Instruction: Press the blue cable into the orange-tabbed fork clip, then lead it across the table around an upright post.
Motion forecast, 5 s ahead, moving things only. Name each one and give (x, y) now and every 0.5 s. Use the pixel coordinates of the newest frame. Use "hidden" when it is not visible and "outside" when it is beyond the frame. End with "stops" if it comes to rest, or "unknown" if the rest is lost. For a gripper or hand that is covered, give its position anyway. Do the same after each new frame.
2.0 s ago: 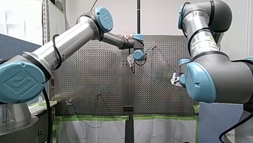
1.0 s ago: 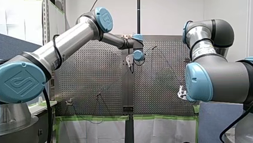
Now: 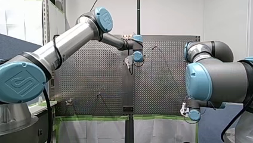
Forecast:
blue cable: (128, 73) (129, 74) (130, 81) (130, 84) stops
robot's left gripper: (141, 58) (141, 60) (143, 59) (142, 56) (142, 52) (143, 45) (144, 41) (146, 36) (149, 34) (145, 35) (143, 40)
robot's right gripper: (196, 113) (195, 120) (195, 120) (194, 120) (193, 120) stops

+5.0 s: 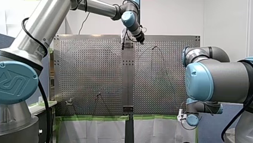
robot's left gripper: (143, 40) (142, 41) (139, 41) (139, 41) (137, 39) (128, 34) (122, 29) (121, 35) (120, 41) (119, 48) (116, 54)

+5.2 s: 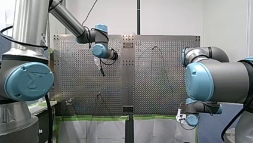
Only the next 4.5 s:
robot's left gripper: (116, 56) (114, 61) (112, 72) (108, 81) (105, 84) stops

